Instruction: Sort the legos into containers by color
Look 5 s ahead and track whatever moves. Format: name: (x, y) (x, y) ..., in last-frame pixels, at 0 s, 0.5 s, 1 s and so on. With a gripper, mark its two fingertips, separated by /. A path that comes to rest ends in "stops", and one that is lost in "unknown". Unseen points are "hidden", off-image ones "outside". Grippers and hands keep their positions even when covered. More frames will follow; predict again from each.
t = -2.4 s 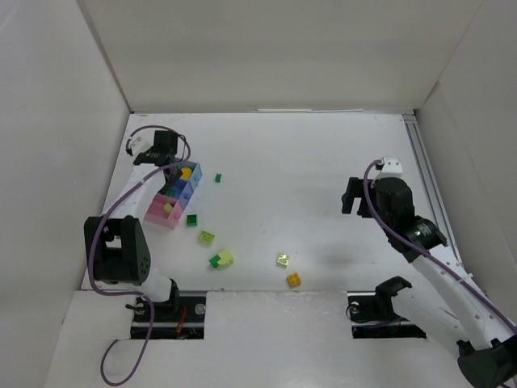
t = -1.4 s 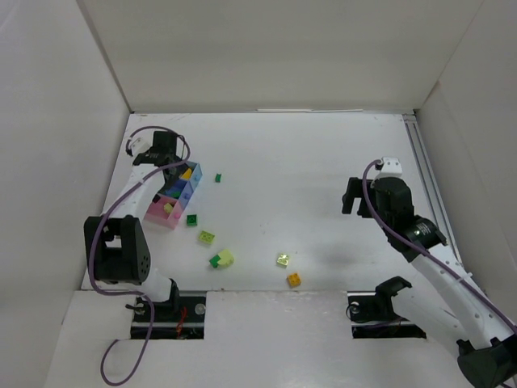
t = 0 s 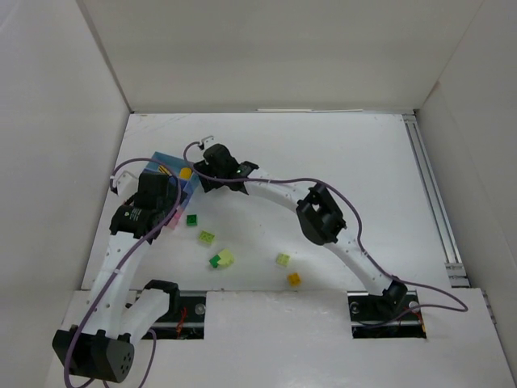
robot's left gripper: (159, 223)/(179, 196) (157, 224)/(177, 197) (152, 221)/(172, 194) (149, 217)/(170, 190) (148, 218)/(169, 190) (156, 216)/(178, 191) (179, 221)/(203, 204) (181, 227)/(200, 213) (182, 224)/(198, 212) (186, 223)/(195, 216) (188, 212)/(197, 205)
robot's right gripper: (204, 183)/(219, 176) (217, 181)/(221, 179) (220, 178)/(223, 176) (171, 176)/(174, 173) (172, 187)/(179, 181) (196, 180)/(207, 172) (272, 154)/(289, 150) (297, 158)/(315, 155) (300, 156)/(318, 153) (301, 155)/(320, 152) (306, 157)/(326, 153)

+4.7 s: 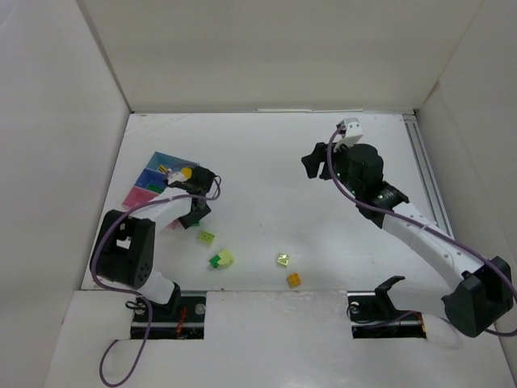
dark green square lego: (194, 221) (191, 206) (182, 199) (174, 191) hidden (170, 188) (170, 188) (170, 188) (170, 188) hidden hidden
lime rectangular lego: (207, 237) (207, 237) (207, 237) (207, 237) (207, 237) (207, 237) hidden (207, 237) (207, 237) (204, 224) hidden
robot's left gripper: (188, 223)/(198, 216) (184, 196)/(193, 188) (153, 191)/(160, 182) (153, 193)/(169, 172) (193, 215)/(217, 197) (199, 255)/(218, 235) (195, 254)/(213, 234) (196, 248)/(210, 231) (202, 242)/(210, 232) (200, 231)/(206, 224) (169, 208)/(174, 200)
robot's right gripper: (303, 157)/(322, 154) (307, 159)/(327, 156) (305, 163)/(325, 160) (304, 168)/(327, 164) (311, 182)/(334, 175) (297, 236)/(316, 224) (292, 267)/(310, 254) (290, 258)/(309, 246) (292, 253)/(311, 241) (294, 249)/(315, 237) (296, 244)/(318, 232)

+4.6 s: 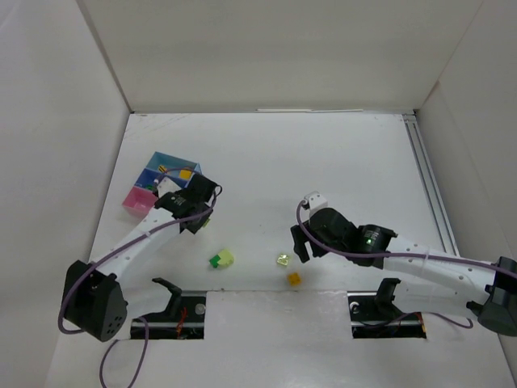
lime rectangular lego: (204, 221) hidden hidden hidden hidden hidden hidden hidden hidden hidden (139, 206)
robot's left gripper: (197, 222)/(203, 215) (161, 206)/(166, 198) (146, 207)/(151, 198) (145, 205)/(150, 197) (146, 204)/(150, 196) (145, 204)/(150, 196) (146, 200)/(151, 191) (145, 209)/(156, 191) (202, 188)/(226, 177) (281, 249)/(304, 260) (280, 260)/(295, 265)
robot's right gripper: (295, 249)/(316, 237) (295, 242)/(317, 230) (291, 213)/(314, 204) (292, 207)/(315, 198) (292, 204)/(316, 195) (295, 199)/(320, 191) (297, 199)/(322, 190) (299, 199)/(324, 191) (313, 210)/(340, 204) (340, 213)/(367, 216) (338, 217)/(365, 220)

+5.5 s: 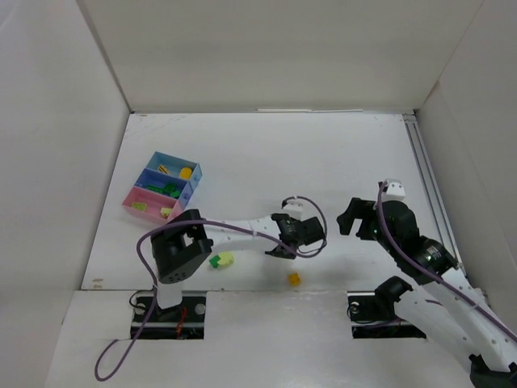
orange square lego: (294, 280) (294, 280) (294, 280) (294, 280) (294, 280) (294, 280) hidden hidden (266, 228) (264, 225) (262, 221)
robot's left gripper: (274, 250)/(283, 251) (170, 183)/(177, 175) (150, 196)/(156, 188) (149, 202)/(160, 185) (189, 193)/(215, 176) (195, 209)/(223, 195) (188, 210)/(216, 194) (199, 210)/(227, 198) (251, 222)/(266, 227) (258, 224)/(265, 228) (259, 223)/(262, 225)
robot's right gripper: (338, 217)/(365, 220) (336, 216)/(362, 218) (334, 215)/(361, 216) (335, 214)/(363, 215) (304, 239)/(328, 229) (289, 280)/(309, 264) (289, 287)/(303, 275) (285, 270)/(293, 263) (265, 238)/(272, 229) (260, 233)/(266, 224) (258, 230)/(265, 221)

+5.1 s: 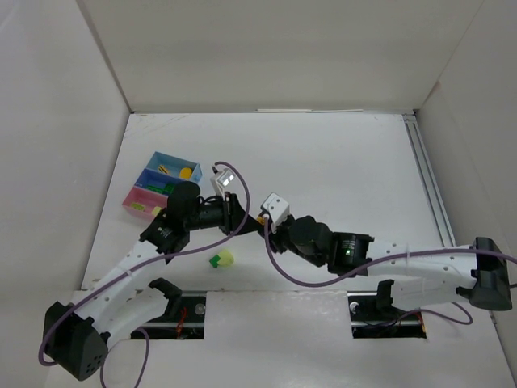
orange square lego: (262, 221) (257, 206) hidden (171, 164) (171, 168) stops
green lego brick: (215, 261) (215, 261) (215, 261) (215, 261) (215, 261) (215, 261) (215, 261) hidden hidden hidden (242, 251)
large pale lime lego: (225, 258) (225, 258) (225, 258) (225, 258) (225, 258) hidden hidden hidden hidden hidden (253, 245)
robot's left gripper: (259, 223)/(262, 225) (234, 178)/(240, 176) (171, 166)/(176, 161) (168, 162)/(172, 158) (165, 165)/(174, 155) (176, 188)/(198, 167) (163, 204)/(186, 181) (161, 210)/(185, 188) (158, 213)/(183, 191) (159, 215)/(184, 194) (223, 221)/(237, 223)
robot's right gripper: (258, 230)/(265, 221) (257, 225)/(283, 206) (282, 214)/(309, 202) (302, 208)/(329, 200) (301, 211)/(327, 202) (261, 252)/(276, 227) (228, 271)/(240, 246) (222, 269)/(237, 247) (217, 266)/(229, 250) (226, 262)/(235, 249) (247, 253)/(253, 234)

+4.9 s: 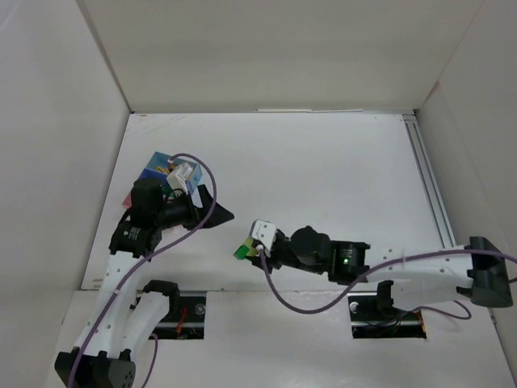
green lego brick: (242, 252) (245, 245) (242, 239) hidden hidden hidden hidden hidden hidden hidden (161, 189)
large pale lime lego: (252, 247) (255, 241) (252, 236) (252, 234) (258, 233) (264, 232) (267, 223) (277, 205) stops
robot's left gripper: (214, 216)/(233, 214) (233, 224)/(237, 232) (234, 230)/(238, 237) (235, 234)/(236, 237) (235, 228)/(237, 230) (217, 196)/(223, 195) (174, 196)/(180, 190) (156, 185)/(162, 178) (152, 185)/(157, 178) (154, 185)/(160, 177) (152, 189)/(170, 168)
robot's right gripper: (244, 255)/(250, 236) (250, 250)/(256, 231) (246, 240)/(253, 222) (234, 237)/(241, 218) (248, 239)/(256, 222) (259, 238)/(269, 222) (261, 233)/(270, 219) (270, 215)/(281, 203) (274, 209)/(285, 197) stops

